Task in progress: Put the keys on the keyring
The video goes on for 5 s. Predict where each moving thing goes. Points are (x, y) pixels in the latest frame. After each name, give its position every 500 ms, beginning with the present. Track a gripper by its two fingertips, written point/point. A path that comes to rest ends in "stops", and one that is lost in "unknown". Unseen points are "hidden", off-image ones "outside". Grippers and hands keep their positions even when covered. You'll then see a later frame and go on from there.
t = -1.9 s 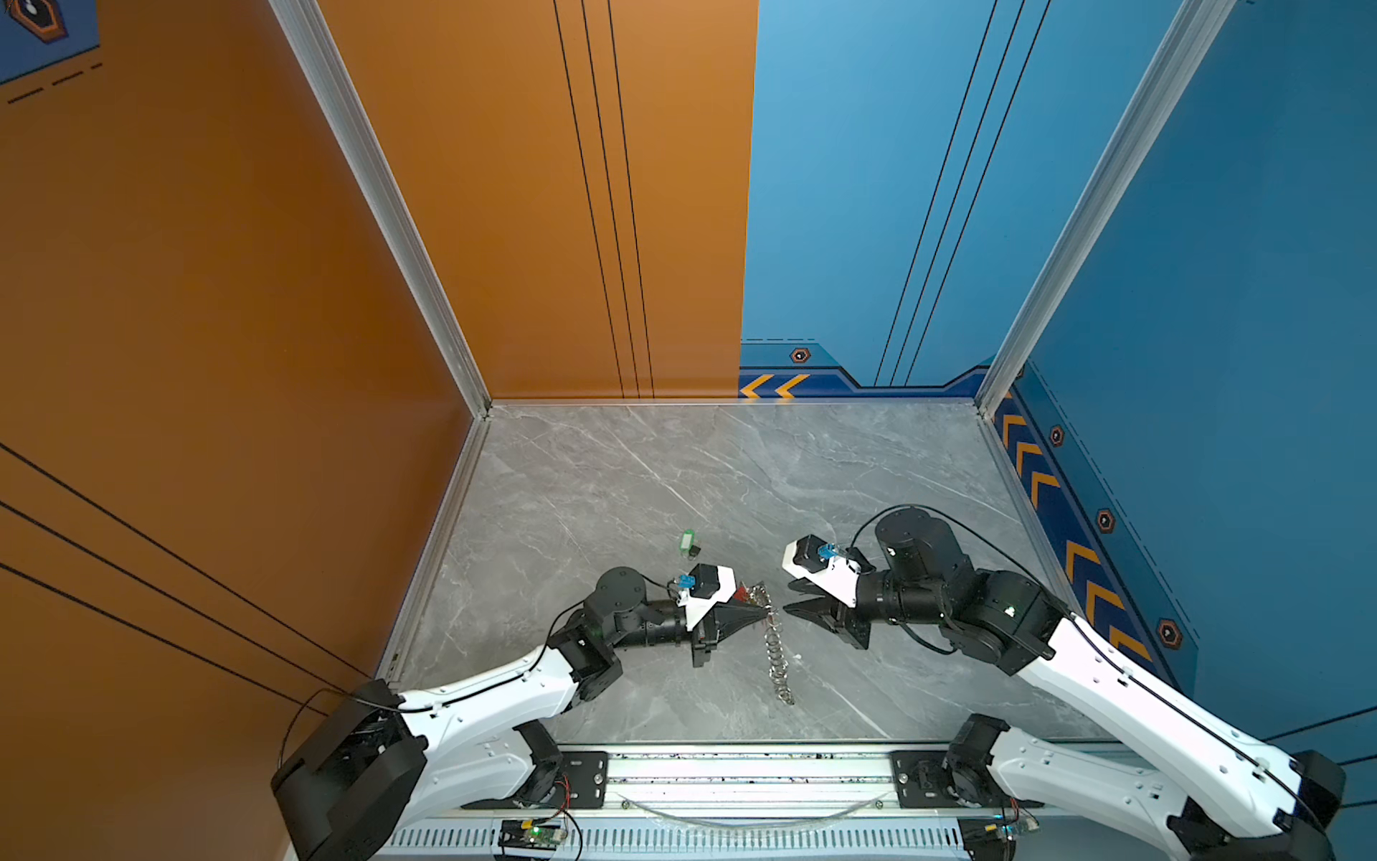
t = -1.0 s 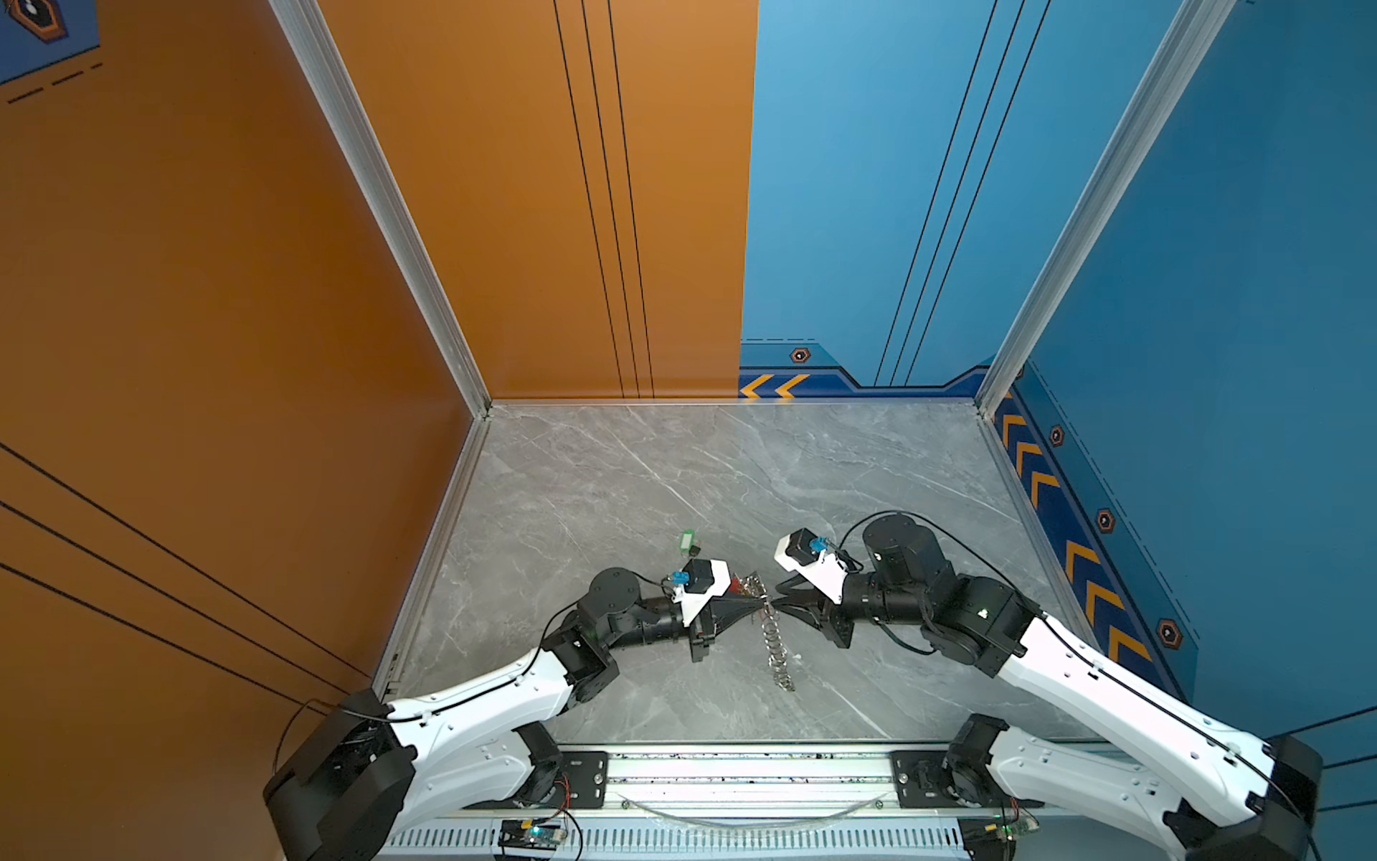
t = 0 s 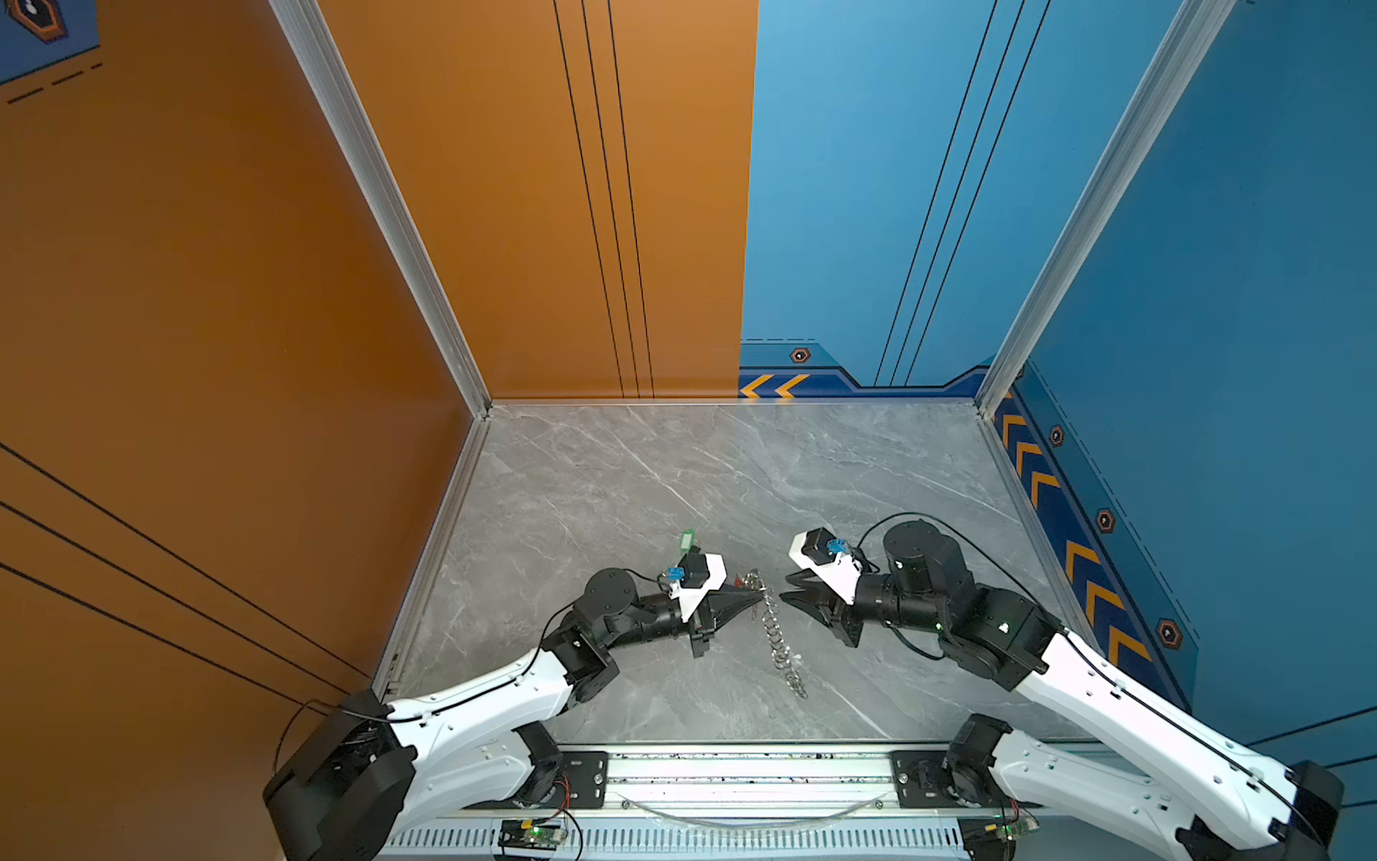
large metal keyring with small rings: (777, 635) (773, 631) (764, 639) (781, 650) (776, 644) (775, 640) (783, 633) (778, 626) (775, 624) (775, 626) (762, 609)
key with red tag: (744, 581) (738, 585) (744, 588) (760, 620) (755, 601) (753, 589) (760, 618) (745, 591) (746, 589) (752, 602) (736, 562)
robot's right gripper: (782, 597)/(787, 582) (775, 601)/(776, 595) (770, 604)/(770, 602) (770, 607)/(770, 606) (773, 604)/(773, 603) (772, 605)/(772, 605) (776, 605)/(780, 588) stops

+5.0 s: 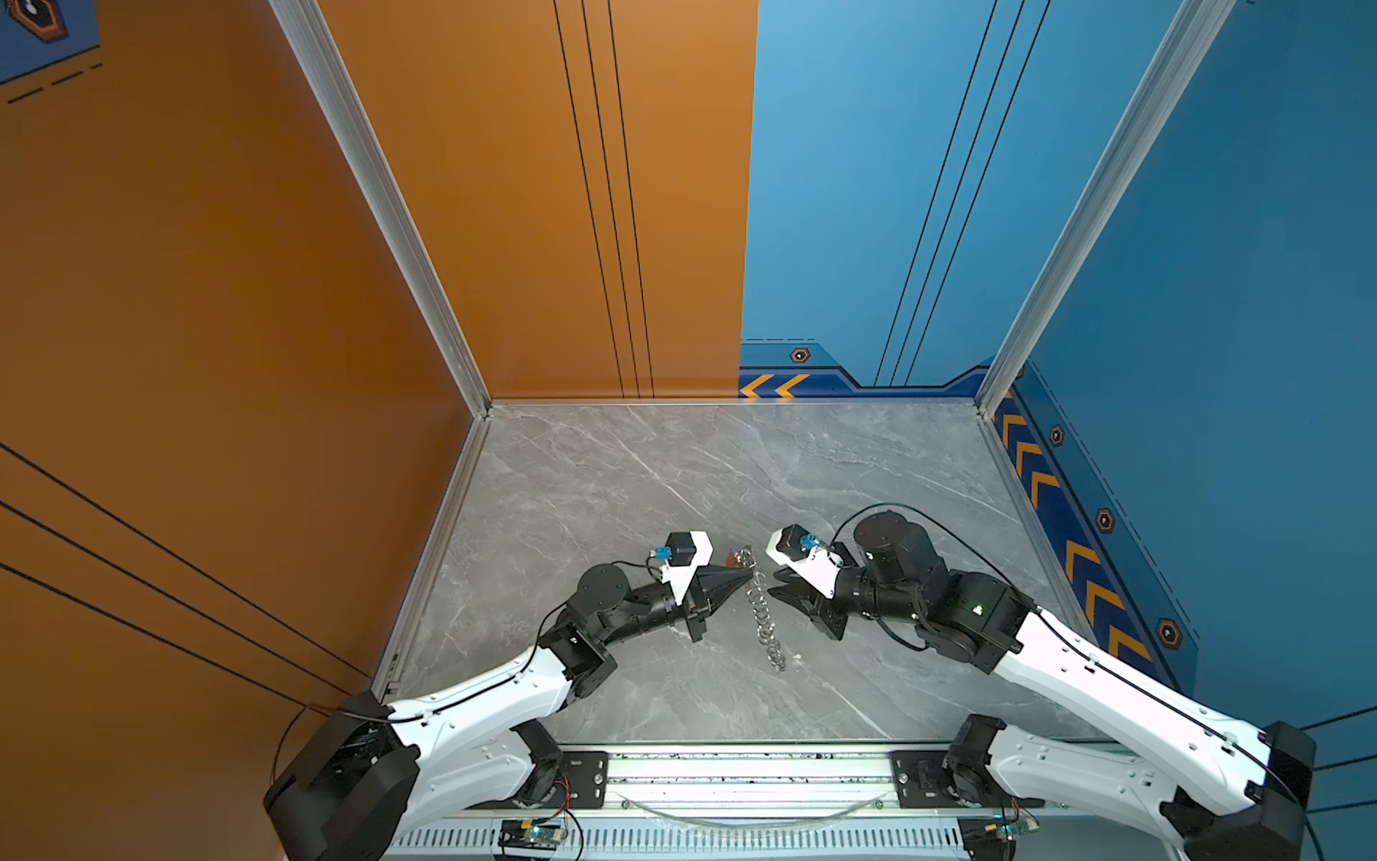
large metal keyring with small rings: (762, 609) (704, 560) (625, 551) (597, 559) stops
key with green tag: hidden (688, 545) (688, 545) hidden hidden (710, 562) (710, 564) (713, 565) (716, 567) (716, 573) hidden
key with red tag: (736, 562) (663, 530) hidden (557, 547) (552, 547) hidden hidden (557, 549) stops
robot's left gripper: (750, 572)/(751, 573) (684, 532)/(685, 532) (588, 523)/(589, 523) (564, 538)/(565, 539) stops
robot's right gripper: (771, 591)/(776, 578) (777, 528)/(791, 517) (736, 532)/(749, 530) (688, 545)/(706, 540) (678, 534)/(705, 524) (726, 555)/(752, 545) (731, 576)/(758, 562) (703, 565)/(732, 546) (723, 535)/(745, 527) (712, 554)/(741, 544) (731, 575)/(758, 563)

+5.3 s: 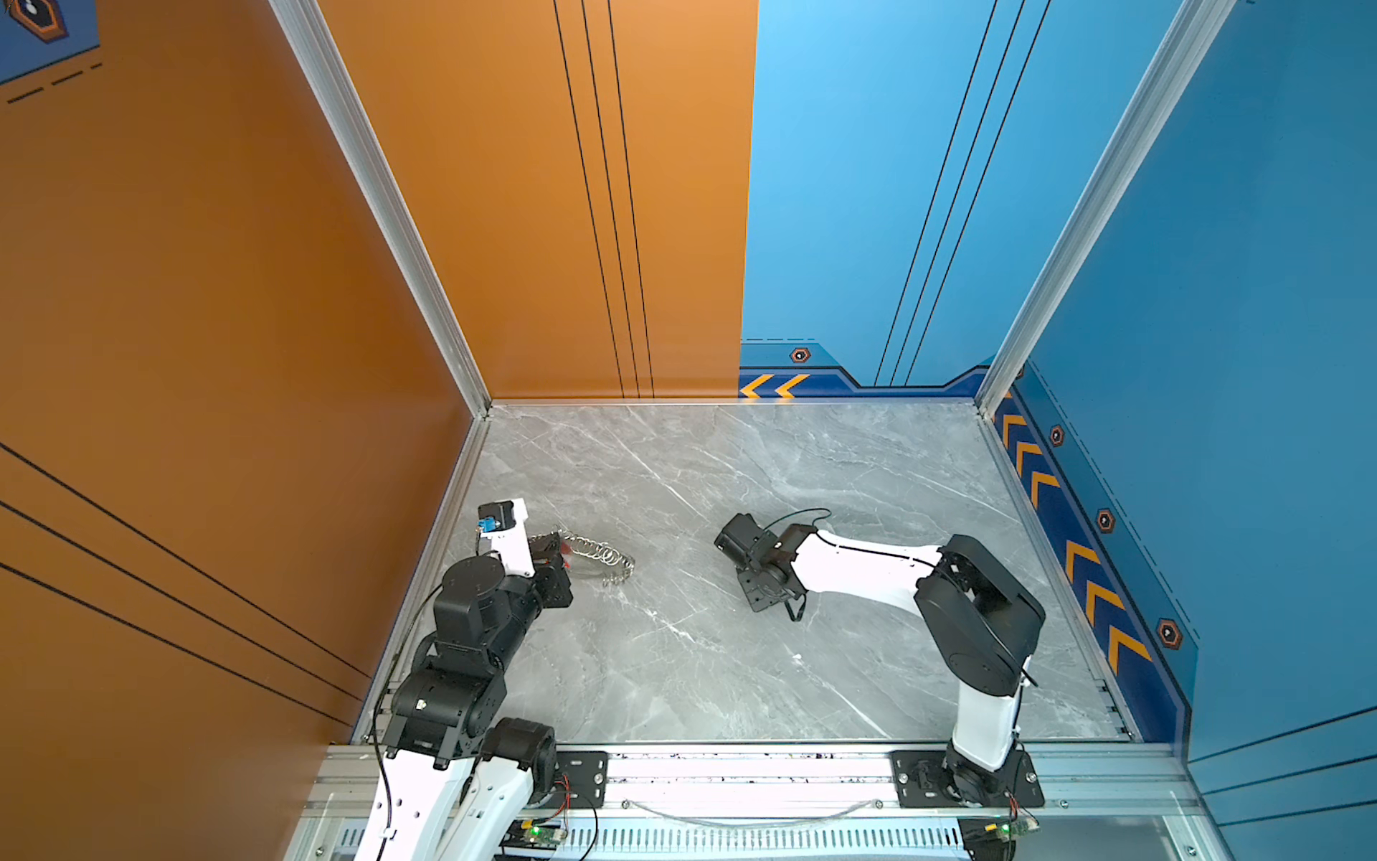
robot's right gripper: (759, 591)/(783, 579) (737, 566)/(754, 557) (727, 569)/(738, 563) (731, 564)/(738, 561) (739, 555)/(742, 553) (733, 561)/(748, 553) (733, 566)/(748, 560) (740, 563)/(746, 560) (749, 560)/(750, 559) (758, 560)/(759, 559) (765, 560)/(771, 557)

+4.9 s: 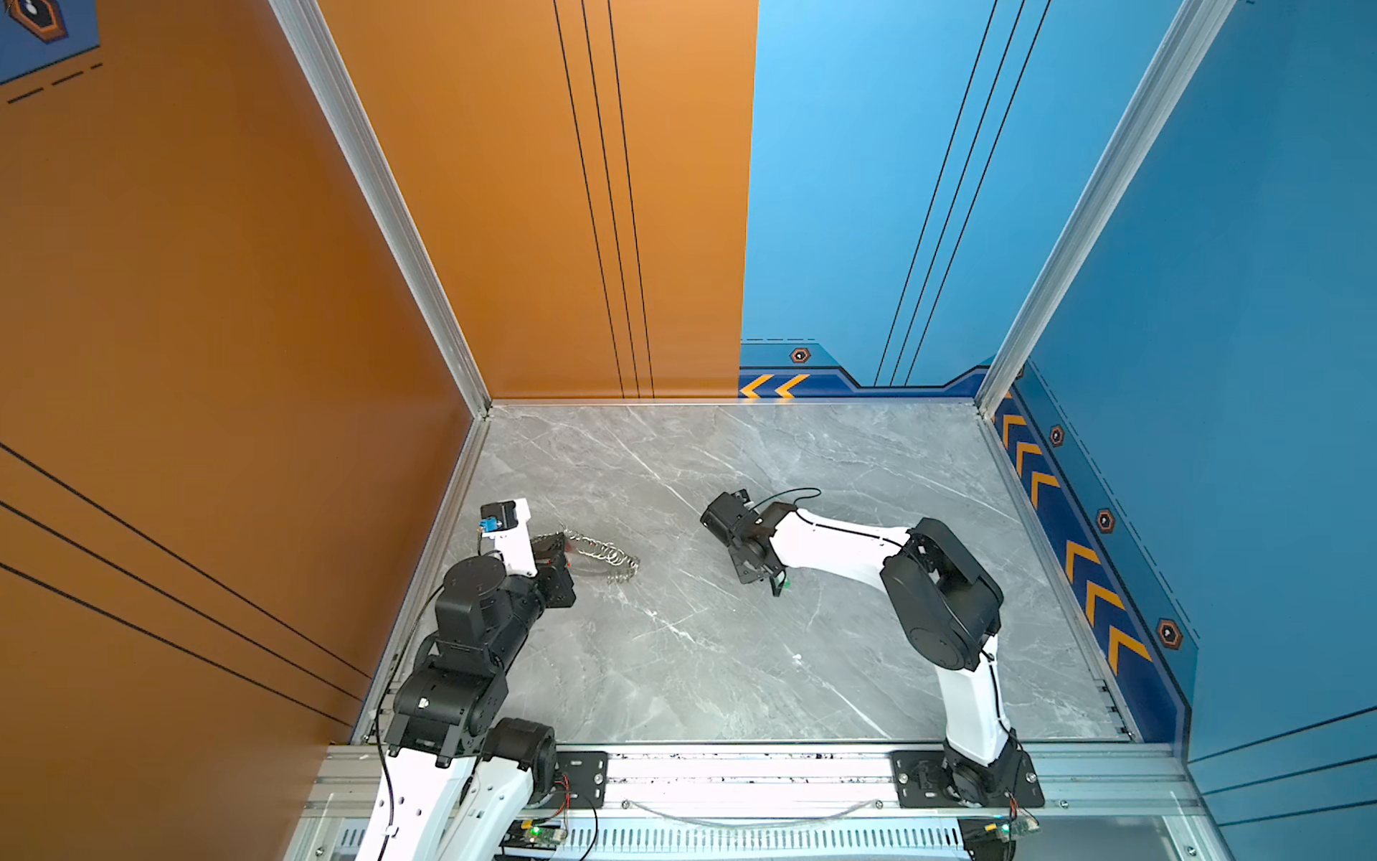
key with green tag: (777, 577) (781, 577) (781, 577) hidden hidden hidden hidden hidden hidden (805, 588) (803, 586)
robot's right gripper: (764, 558)/(769, 556) (773, 556)/(777, 555) (771, 557)/(783, 553) (770, 557)/(784, 555) (770, 560)/(780, 559) (774, 563)/(790, 561) (759, 568)/(801, 561) (764, 568)/(804, 562) (790, 578)/(811, 575) (791, 568)/(812, 564) (797, 564)/(811, 563)

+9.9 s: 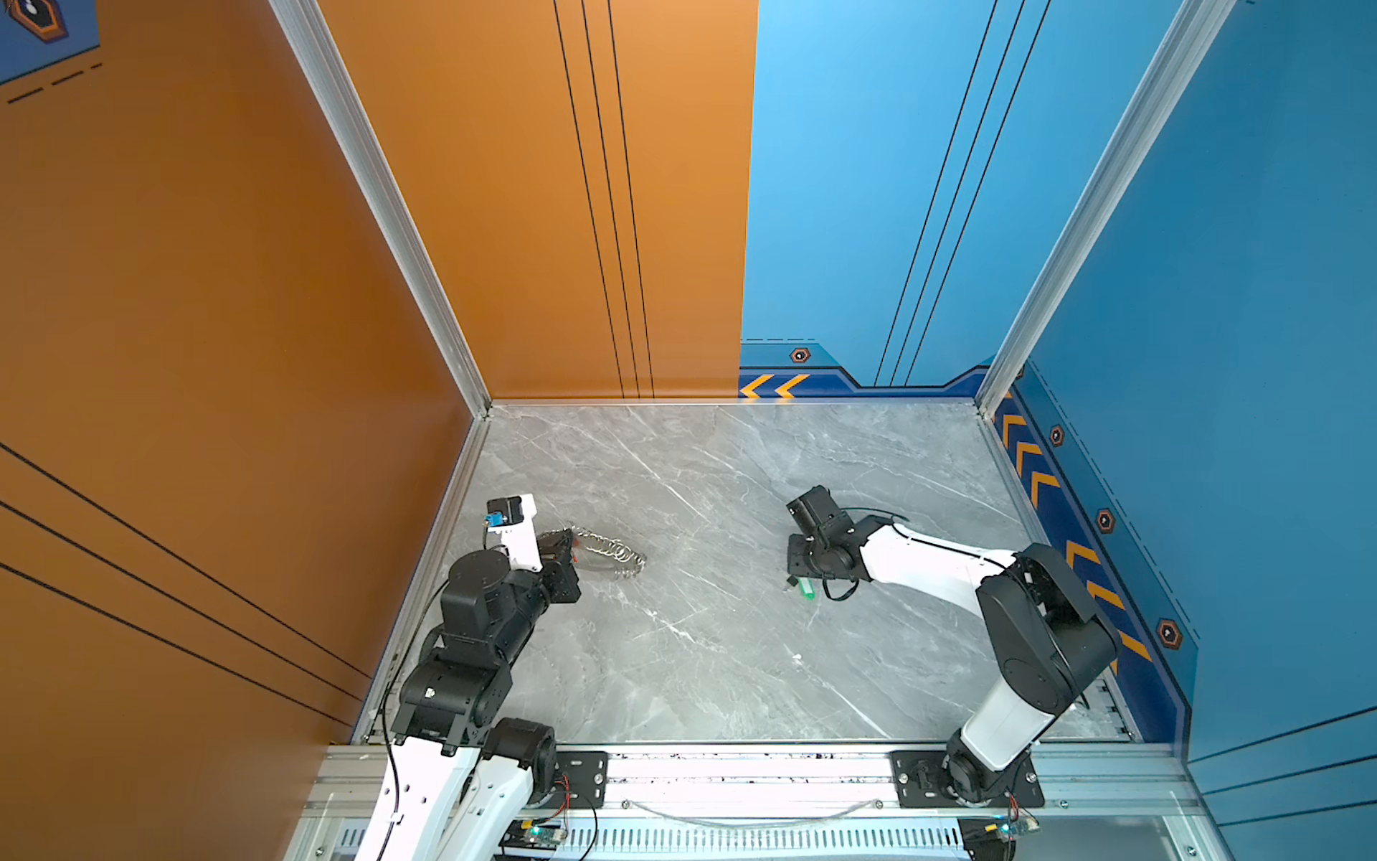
large metal keyring with small rings: (602, 553) (602, 553) (602, 553) (602, 553) (602, 553) (602, 553) (602, 553) (602, 553) (604, 553) (614, 553) (723, 581)
key with green tag: (800, 585) (802, 587) (806, 592) (800, 592) (796, 588) (796, 588) (794, 589) (789, 586) (785, 583) hidden (794, 557)
key with red tag: (572, 545) (572, 545) (572, 545) (572, 545) (572, 545) (572, 545) (572, 545) (572, 545) (574, 545) (580, 548) (699, 573)
robot's left gripper: (570, 533)/(571, 533) (571, 534)/(572, 534) (571, 534)/(572, 534) (571, 534)/(572, 534) (571, 534)/(572, 534) (571, 534)/(572, 534) (571, 534)/(572, 534) (571, 534)/(572, 534) (571, 534)/(572, 534) (584, 534)/(585, 534) (698, 561)/(699, 562)

